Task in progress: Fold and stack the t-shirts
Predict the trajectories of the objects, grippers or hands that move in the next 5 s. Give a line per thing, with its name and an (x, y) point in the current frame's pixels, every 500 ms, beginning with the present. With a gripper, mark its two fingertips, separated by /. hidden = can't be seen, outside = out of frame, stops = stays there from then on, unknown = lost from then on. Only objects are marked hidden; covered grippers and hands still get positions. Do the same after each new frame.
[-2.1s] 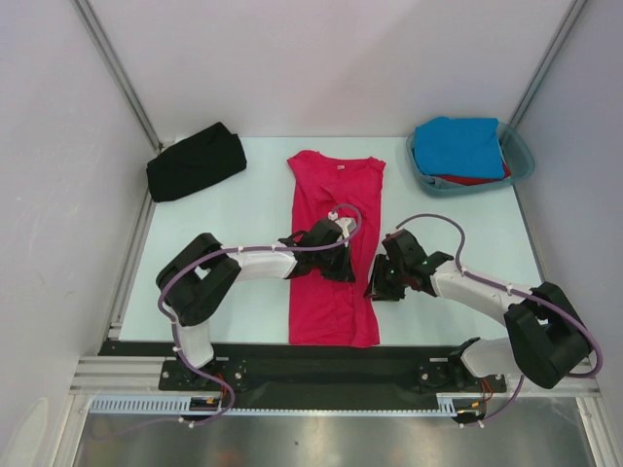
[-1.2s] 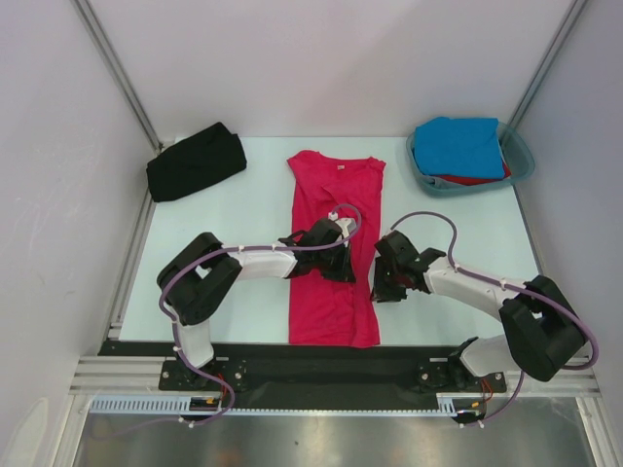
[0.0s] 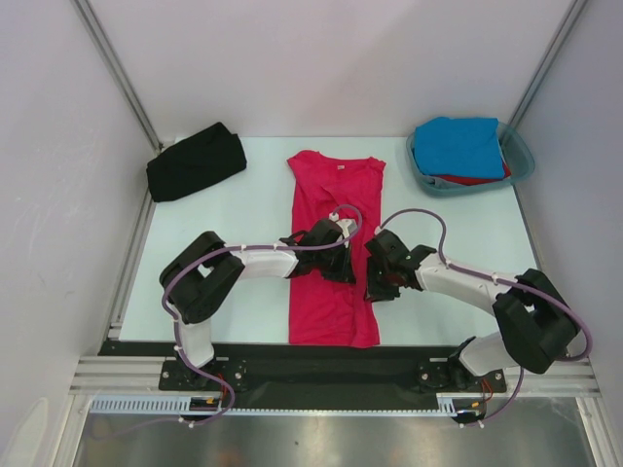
robot's left gripper: (354, 280)/(354, 280) (354, 281)/(354, 281) (354, 281)/(354, 281) (354, 281)/(354, 281) (350, 279)/(350, 279) (341, 279)/(341, 279) (341, 278)/(355, 281) (352, 278)/(360, 280) (360, 284)/(362, 285) (360, 283)/(362, 283) (353, 280)/(365, 283)
robot's right gripper: (365, 299)/(371, 299) (368, 300)/(368, 300) (377, 298)/(377, 298) (388, 304)/(388, 304) stops

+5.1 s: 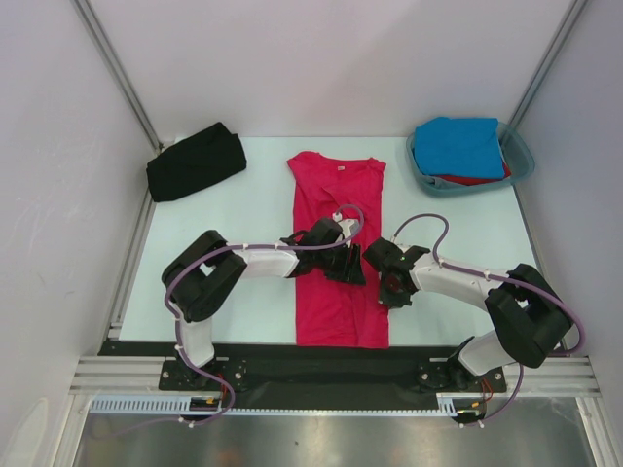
robot's left gripper: (353, 280)/(365, 283) (351, 278)/(364, 281) (360, 283)/(360, 283) (360, 274)/(360, 274) (344, 276)/(348, 277) (342, 269)/(356, 272) (348, 253)/(360, 255) (351, 255)/(361, 257) (360, 257)/(360, 257) (354, 250)/(354, 250) (340, 238)/(340, 238)

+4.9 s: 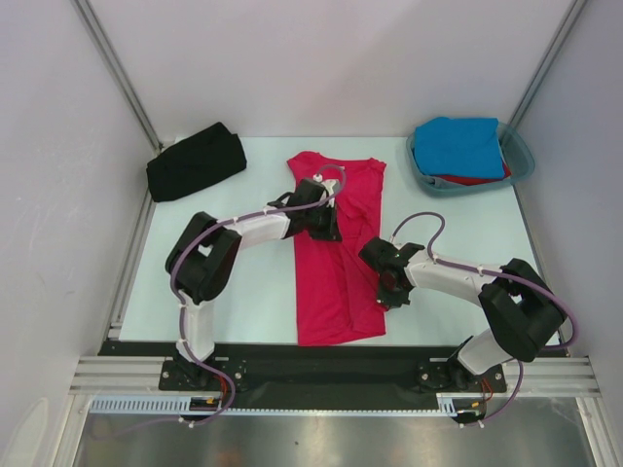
robot's left gripper: (340, 239)/(340, 239) (326, 249)/(326, 249) (326, 245)/(330, 245) (352, 214)/(357, 214) (345, 230)/(349, 230) (344, 236)/(348, 236) (354, 230)/(359, 230) (332, 214)/(344, 213) (325, 178)/(337, 175) (325, 190)/(337, 188) (319, 192)/(332, 189)
robot's right gripper: (391, 307)/(391, 307) (391, 307)/(391, 307) (394, 301)/(405, 303) (398, 242)/(407, 244) (384, 224)/(390, 227) (378, 224)/(384, 226) (369, 228)/(375, 231) (372, 222)/(378, 224) (370, 210)/(377, 211) stops

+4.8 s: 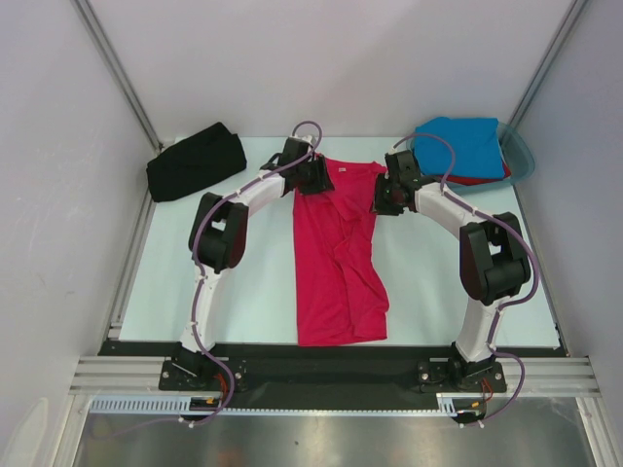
robot's left gripper: (320, 191)/(333, 189) (324, 193)/(334, 191) (333, 191)/(333, 191) (381, 165)/(381, 165) (410, 181)/(410, 181) (404, 187)/(411, 174) (329, 164)/(353, 157) (311, 190)/(338, 187) (301, 191)/(328, 191) (289, 192)/(317, 193) (279, 195)/(307, 195)
robot's right gripper: (371, 211)/(377, 212) (372, 212)/(378, 213) (373, 214)/(379, 215) (392, 209)/(398, 210) (386, 226)/(395, 227) (381, 232)/(391, 233) (380, 229)/(390, 230) (381, 229)/(391, 230) (382, 230)/(393, 231) (383, 230)/(393, 230) (363, 234)/(373, 234)

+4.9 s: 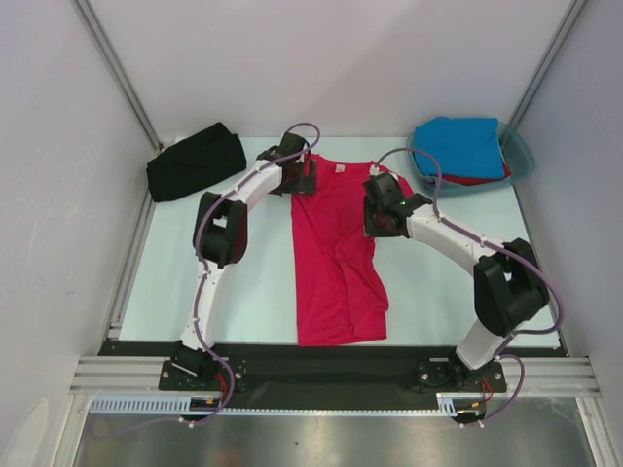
robot's left gripper: (282, 193)/(309, 194) (263, 180)/(292, 176) (257, 182)/(286, 176) (256, 181)/(285, 175) (257, 182)/(285, 176) (255, 181)/(284, 175) (258, 182)/(286, 176) (259, 182)/(288, 176) (262, 182)/(290, 176) (284, 166)/(307, 159) (296, 168)/(313, 158)
robot's right gripper: (369, 232)/(379, 232) (342, 185)/(350, 187) (326, 179)/(331, 185) (323, 179)/(328, 185) (321, 177)/(326, 181) (323, 181)/(323, 181) (334, 163)/(334, 163) (350, 173)/(350, 173) (354, 182)/(355, 183) (355, 173)/(370, 174) (365, 159)/(385, 160)

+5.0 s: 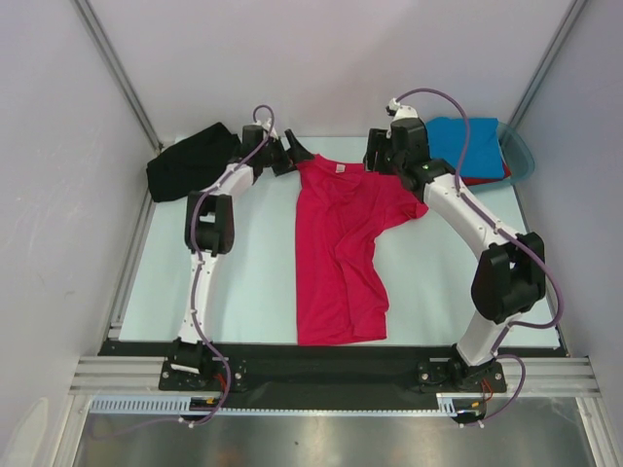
crimson t-shirt: (346, 245) (346, 245) (345, 244) (342, 238) (332, 231) stops
robot's left gripper: (297, 168)/(313, 158) (307, 167)/(317, 157) (312, 167)/(312, 167) (296, 163)/(296, 163) (273, 163)/(277, 159) (255, 188)/(273, 172) (274, 257)/(299, 248) (265, 290)/(290, 280) (290, 292)/(312, 284) (304, 299)/(306, 298) (296, 304)/(296, 304)
robot's right gripper: (365, 159)/(386, 160) (367, 169)/(387, 169) (369, 172)/(390, 172) (372, 184)/(393, 184) (376, 211)/(397, 210) (384, 224)/(405, 224) (395, 221)/(418, 222) stops

